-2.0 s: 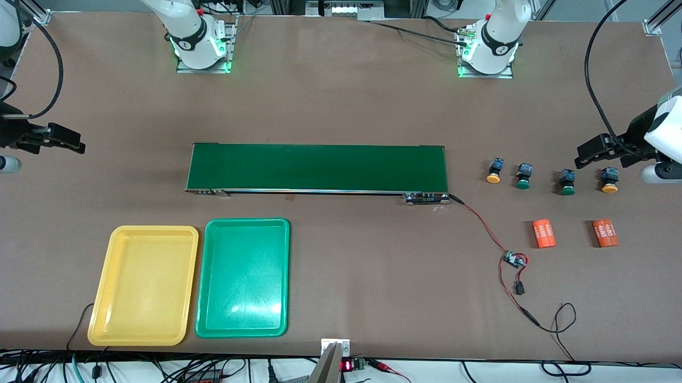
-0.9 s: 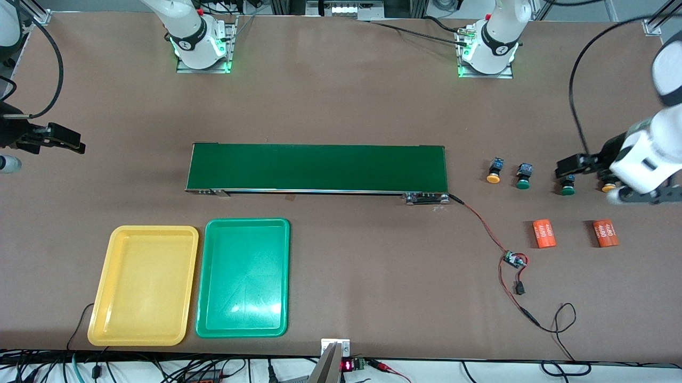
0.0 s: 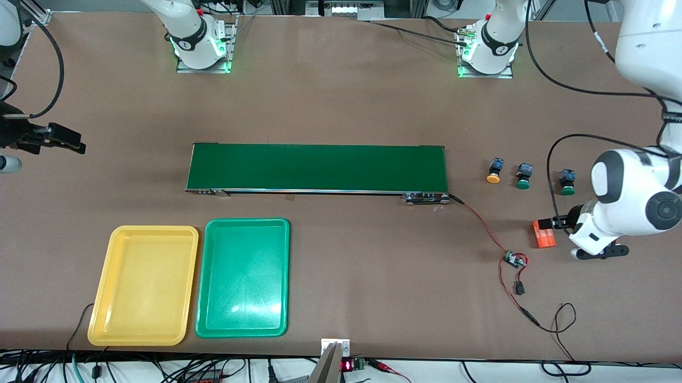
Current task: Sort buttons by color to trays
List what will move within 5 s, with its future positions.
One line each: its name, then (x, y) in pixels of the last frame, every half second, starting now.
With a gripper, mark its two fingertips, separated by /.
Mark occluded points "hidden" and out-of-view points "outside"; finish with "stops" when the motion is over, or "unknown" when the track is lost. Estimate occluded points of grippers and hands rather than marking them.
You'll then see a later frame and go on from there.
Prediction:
orange cylinder: (543, 233) (543, 233) (543, 233) (543, 233) (543, 232) (536, 228) (476, 187) (445, 169) (431, 165) (418, 161) (409, 160)
robot's left gripper: (540, 225)/(570, 221) (531, 235)/(560, 232) (534, 235)/(561, 232) (534, 235)/(558, 232) (537, 233)/(552, 232) (531, 229)/(547, 230) (471, 180)/(486, 189) (426, 152)/(432, 166) (422, 160)/(423, 175) (417, 150)/(418, 171) (491, 175)/(507, 203)

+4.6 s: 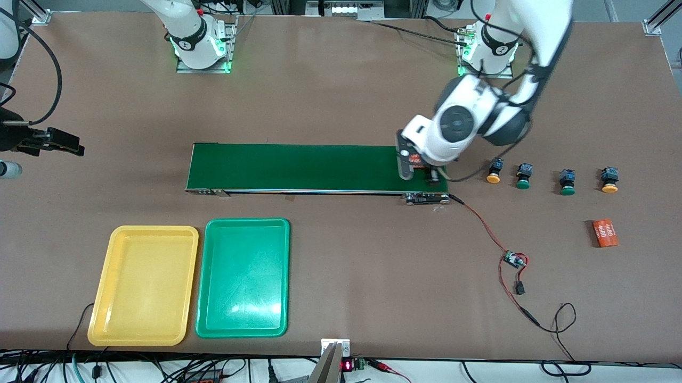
orange cylinder: (415, 160) (407, 160) (401, 160) (394, 160) (388, 160) (381, 160) (375, 160) (369, 160) (363, 160) (356, 160) (350, 160)
robot's left gripper: (424, 153)/(427, 178) (517, 183)/(538, 208) (572, 199)/(603, 209) (582, 210)/(610, 208) (593, 219)/(621, 216) (591, 224)/(619, 221) (593, 228)/(620, 225) (591, 228)/(614, 225) (596, 228)/(612, 228) (571, 208)/(588, 214) (454, 174)/(465, 187)

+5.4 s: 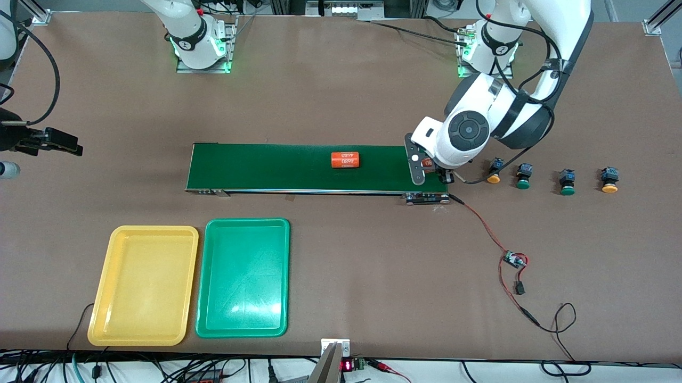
orange cylinder: (344, 160) (338, 160) (332, 160) (326, 160) (320, 160) (313, 160) (307, 160) (301, 160) (295, 160) (289, 160) (283, 159)
orange cylinder: (430, 163) (418, 161) (410, 162) (404, 164) (398, 166) (391, 165) (385, 165) (378, 165) (373, 165) (367, 165) (361, 165)
robot's left gripper: (434, 155)/(437, 170) (422, 154)/(423, 168) (419, 150)/(422, 177) (474, 176)/(487, 205) (486, 178)/(510, 195) (488, 172)/(514, 182) (488, 166)/(512, 175) (487, 161)/(511, 168) (486, 158)/(504, 162) (492, 162)/(501, 164) (478, 162)/(487, 165)

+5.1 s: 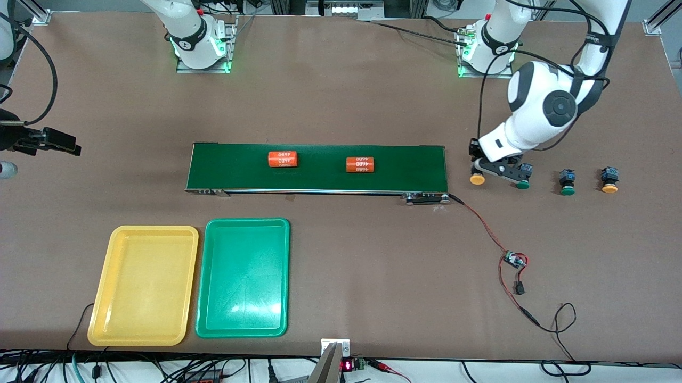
orange cylinder: (282, 159) (275, 159) (269, 159) (263, 159) (256, 159) (250, 159) (244, 159) (238, 159) (231, 158) (224, 158) (218, 157)
orange cylinder: (360, 165) (353, 165) (346, 165) (339, 165) (333, 165) (327, 164) (321, 164) (315, 164) (308, 164) (301, 164) (294, 164)
yellow push button: (477, 171) (446, 162) (429, 167) (421, 169) (414, 168) (408, 168) (401, 168) (394, 168) (388, 168) (382, 168) (375, 168)
robot's left gripper: (472, 159)/(482, 162) (439, 149)/(449, 151) (424, 154)/(434, 155) (415, 157)/(431, 159) (455, 172)/(484, 170) (534, 182)/(559, 172) (535, 176)/(562, 171) (559, 177)/(590, 174) (602, 183)/(634, 183) (602, 180)/(632, 183) (598, 179)/(623, 182)
robot's right gripper: (37, 152)/(78, 152) (37, 152)/(78, 152) (37, 151)/(78, 152) (37, 151)/(78, 152) (37, 151)/(77, 152) (38, 151)/(79, 151) (42, 150)/(82, 150) (51, 146)/(89, 146) (69, 135)/(104, 135) (83, 124)/(116, 124) (83, 124)/(116, 124)

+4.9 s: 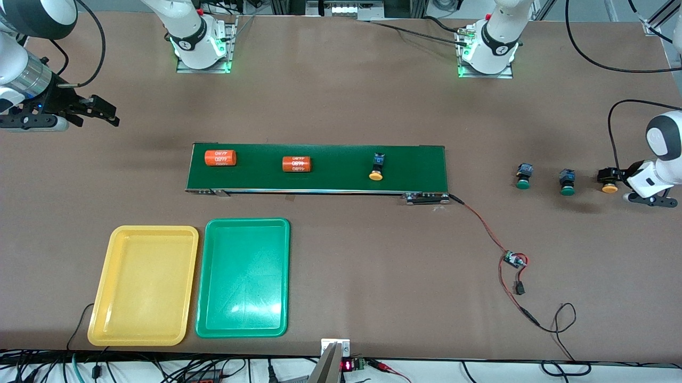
orange cylinder: (220, 157) (213, 157) (206, 157) (199, 156) (193, 157) (181, 159) (159, 167) stops
orange cylinder: (296, 164) (289, 164) (282, 164) (276, 164) (269, 164) (262, 164) (255, 163) (250, 163) (244, 163) (236, 163) (230, 163)
yellow push button: (377, 168) (369, 168) (363, 167) (356, 167) (350, 167) (342, 167) (335, 167) (328, 167) (323, 167) (315, 167) (309, 167)
yellow push button: (610, 180) (608, 182) (606, 199) (542, 200) hidden hidden hidden (402, 170) (397, 169) (390, 169) (384, 169)
robot's left gripper: (600, 179)/(627, 182) (601, 180)/(613, 182) (603, 199)/(617, 203) (535, 198)/(549, 203) (447, 165)/(460, 168) (412, 158)/(424, 158) (402, 164)/(414, 164) (395, 169)/(421, 168) (455, 188)/(486, 187) (516, 188)/(545, 190) (520, 171)/(548, 176)
robot's right gripper: (83, 124)/(116, 124) (87, 128)/(121, 124) (92, 128)/(126, 124) (90, 120)/(123, 116) (82, 122)/(116, 118) (83, 125)/(117, 121) (84, 127)/(118, 123) (85, 128)/(119, 124) (87, 128)/(120, 124) (125, 129)/(158, 129) (176, 134)/(208, 136)

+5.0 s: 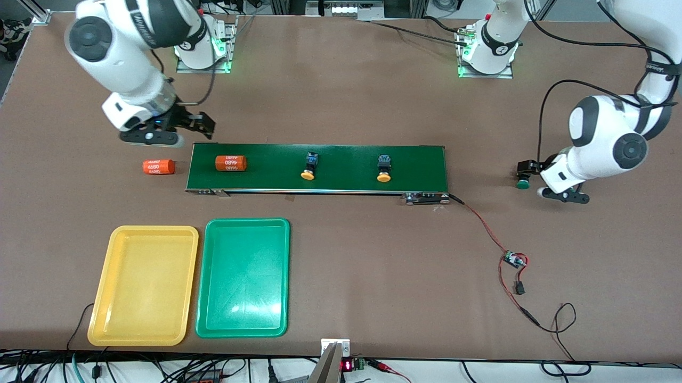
orange cylinder: (159, 167) (159, 167) (159, 167) (159, 167) (159, 167) (159, 167) (159, 167) (159, 167) hidden (151, 157) (152, 154)
orange cylinder: (230, 163) (223, 163) (218, 163) (211, 163) (206, 163) (199, 163) (193, 162) (186, 162) (177, 172) (175, 176) (175, 170)
yellow push button: (309, 167) (302, 167) (297, 167) (290, 167) (285, 167) (278, 167) (276, 169) (242, 184) (167, 207) (137, 225) (130, 244)
yellow push button: (384, 169) (377, 169) (370, 169) (364, 169) (359, 169) (352, 169) (346, 169) (339, 168) (333, 168) (326, 168) (321, 168)
green push button: (523, 177) (523, 177) (523, 177) (523, 177) (523, 177) (530, 187) (498, 188) (449, 172) hidden hidden (415, 167)
robot's left gripper: (519, 171)/(547, 176) (513, 167)/(539, 173) (514, 165)/(538, 172) (512, 163)/(535, 170) (516, 165)/(527, 168) (526, 177)/(537, 181) (493, 175)/(505, 181) (438, 157)/(450, 160) (418, 150)/(430, 151) (411, 155)/(424, 156) (427, 171)/(456, 171)
robot's right gripper: (177, 134)/(210, 136) (218, 139)/(249, 142) (239, 144)/(269, 148) (251, 147)/(280, 151) (259, 149)/(288, 153) (271, 154)/(294, 156) (278, 156)/(288, 157) (244, 171)/(254, 173) (169, 189)/(180, 190) (138, 207)/(150, 208) (131, 230)/(142, 231)

